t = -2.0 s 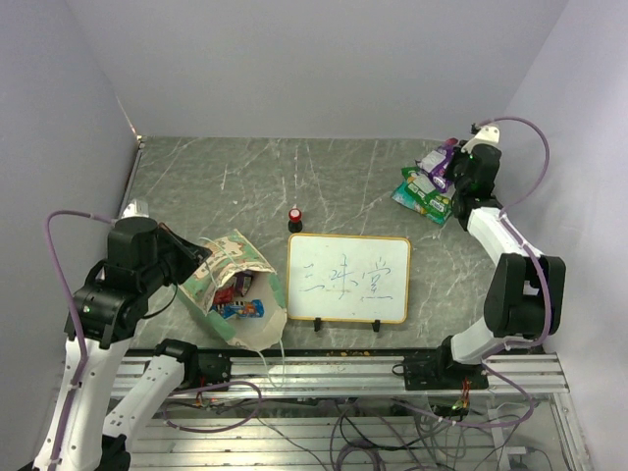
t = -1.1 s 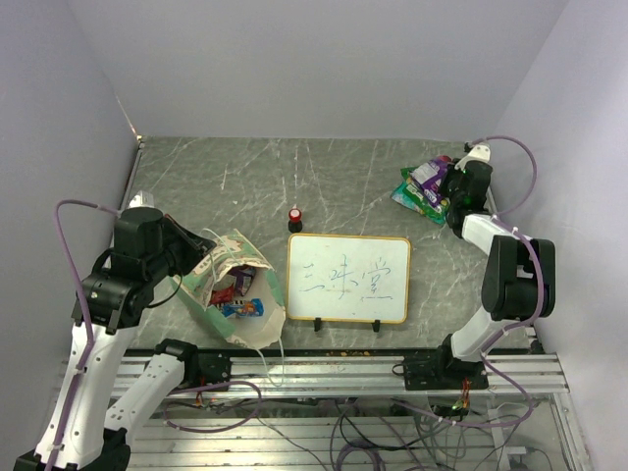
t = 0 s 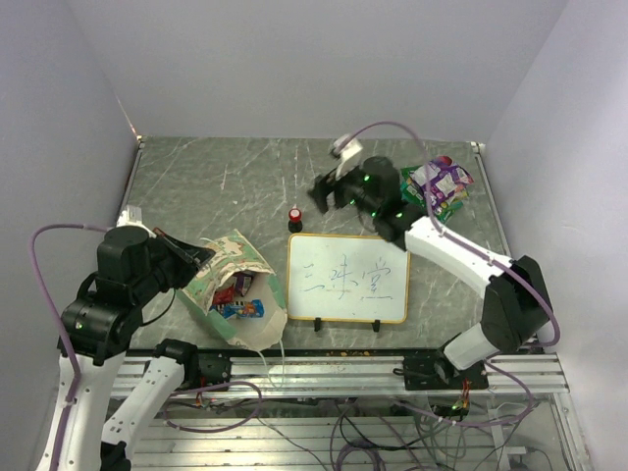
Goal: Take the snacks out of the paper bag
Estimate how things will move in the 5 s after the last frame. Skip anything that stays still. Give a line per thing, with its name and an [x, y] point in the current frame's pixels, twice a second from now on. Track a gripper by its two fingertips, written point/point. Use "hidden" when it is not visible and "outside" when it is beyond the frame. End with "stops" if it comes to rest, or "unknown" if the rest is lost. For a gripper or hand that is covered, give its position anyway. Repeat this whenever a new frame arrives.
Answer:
blue candy packet: [241, 309] [241, 309] [241, 309] [241, 309] hidden hidden hidden hidden [225, 306] [231, 308] [241, 310]
robot's left gripper: [213, 252]/[213, 252] [205, 267]/[205, 267] [202, 270]/[202, 270] stops
robot's right gripper: [309, 191]/[330, 175] [283, 280]/[291, 249] [273, 349]/[265, 314] [244, 336]/[240, 311] [235, 327]/[234, 301] [232, 321]/[231, 305] [232, 312]/[232, 306] [230, 305]/[230, 305] [234, 300]/[234, 300] [245, 305]/[245, 304] [252, 307]/[252, 306]

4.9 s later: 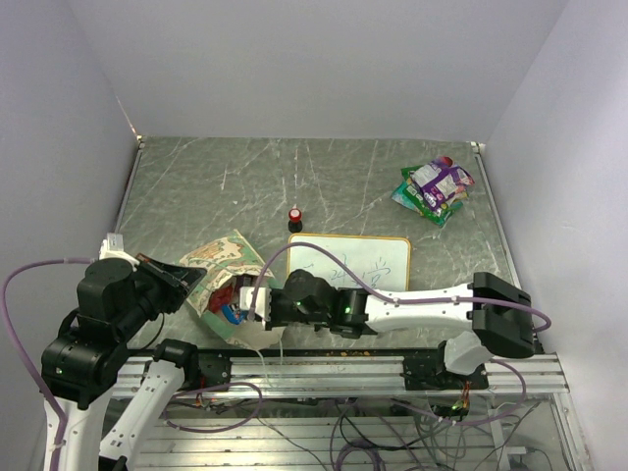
blue candy packet: [237, 311] [254, 306] [271, 274] [321, 152] hidden hidden hidden hidden [361, 192] stops
robot's right gripper: [248, 308]/[248, 307] [261, 305]/[262, 305] [285, 269]/[285, 269] [326, 163]/[326, 163] [356, 167]/[357, 166] [363, 184]/[364, 184] [361, 186]/[362, 186] [358, 188]/[362, 187] [347, 177]/[370, 176] [299, 188]/[325, 180] [288, 251]/[303, 223]

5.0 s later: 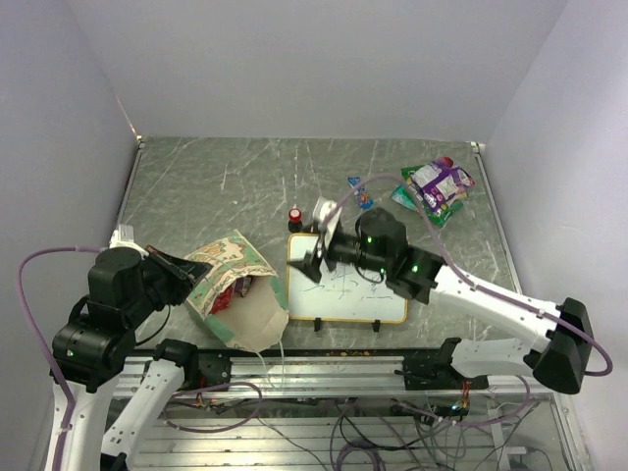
robot's right gripper: [287, 260]/[300, 230] [262, 326]/[256, 291] [260, 325]/[256, 298] [257, 318]/[255, 294] [238, 319]/[236, 296] [217, 299]/[222, 276] [216, 294]/[223, 268] [208, 284]/[215, 259] [212, 276]/[214, 265] [214, 272]/[214, 271] [217, 273]/[217, 272]

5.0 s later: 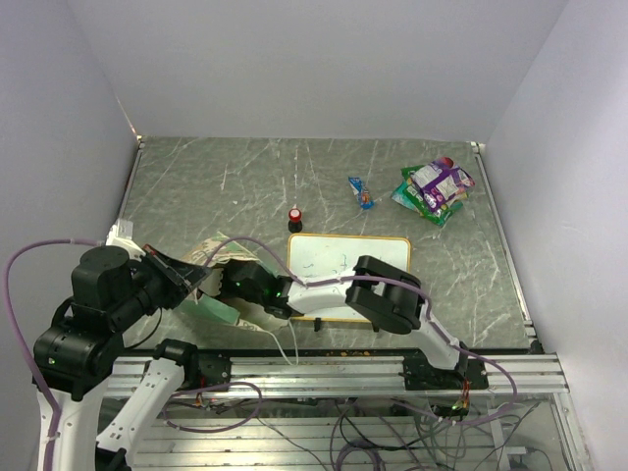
green patterned paper bag: [233, 285] [235, 287] [237, 289] [232, 286] [229, 282] [230, 283] [235, 291] [240, 296] stops
robot's left gripper: [209, 269]/[209, 269] [207, 269]/[207, 269] [207, 274]/[207, 274] [205, 282]/[205, 282] [203, 284]/[203, 284] [204, 280]/[204, 280] [206, 276]/[206, 276] stops
robot's right gripper: [216, 272]/[216, 272] [225, 278]/[225, 278] [221, 296]/[223, 270] [216, 283]/[220, 264] [217, 270]/[217, 270] [218, 269]/[218, 268] [228, 278]/[228, 277] [239, 278]/[239, 278] [240, 274]/[240, 274] [243, 285]/[243, 284] [244, 329]/[240, 309]

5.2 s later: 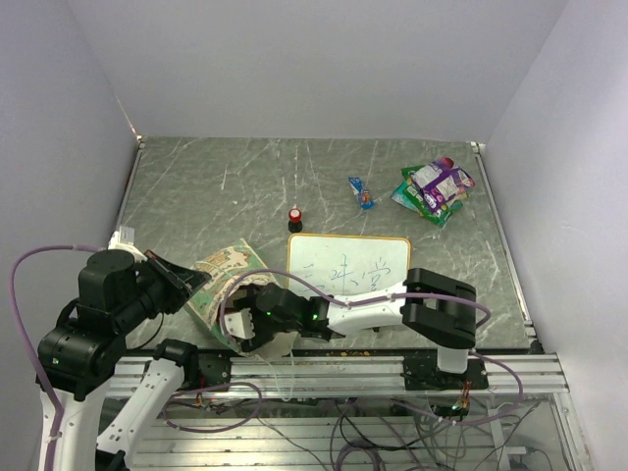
green patterned paper bag: [241, 299] [231, 294] [225, 286] [221, 282] [235, 291] [240, 293] [241, 298] [240, 298] [239, 297] [241, 297] [238, 303]
purple snack pouch: hidden hidden hidden hidden [211, 291] [225, 290] [233, 294] [249, 299] [265, 268] [309, 176] [320, 173]
red snack packet: hidden [204, 309] hidden hidden [213, 300] stops
robot's left gripper: [208, 274]/[208, 274] [207, 278]/[207, 278] [206, 278]/[206, 278] [203, 277]/[203, 277] [207, 269]/[207, 269] [195, 273]/[195, 273] [197, 271]/[197, 271] [196, 260]/[196, 260] [186, 257]/[186, 257] [191, 256]/[191, 256] [208, 279]/[208, 279]
robot's right gripper: [243, 331]/[239, 308] [225, 312]/[223, 289] [227, 288]/[227, 277] [222, 278]/[222, 274] [236, 289]/[236, 284] [246, 293]/[247, 288] [247, 298]/[248, 293] [262, 303]/[264, 298] [284, 283]/[286, 277] [320, 203]/[325, 199] [330, 170]/[334, 168]

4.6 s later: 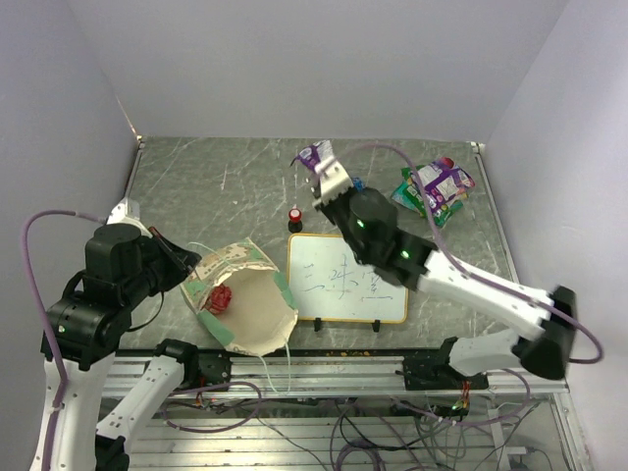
green patterned paper bag: [241, 297] [238, 304] [234, 311] [234, 312] [235, 313] [237, 309] [240, 304] [243, 295] [239, 292] [235, 290] [229, 285]
purple snack pouch: [316, 160] [321, 175] [327, 190] [325, 193] stops
robot's left gripper: [198, 256]/[198, 256] [204, 287]/[204, 287] [189, 278]/[189, 278] [202, 278]/[202, 278] [203, 276]/[203, 276] [208, 276]/[208, 276] [216, 265]/[216, 265] [222, 261]/[222, 261] [232, 253]/[232, 253] [237, 263]/[237, 263] [236, 265]/[236, 265]
robot's right gripper: [326, 183]/[330, 180] [329, 173]/[333, 171] [328, 188]/[331, 186] [307, 202]/[330, 189] [296, 213]/[320, 195] [256, 366]/[249, 338] [244, 333]/[242, 322] [246, 321]/[243, 309] [224, 320]/[220, 300] [213, 325]/[205, 300] [205, 315]/[201, 306]

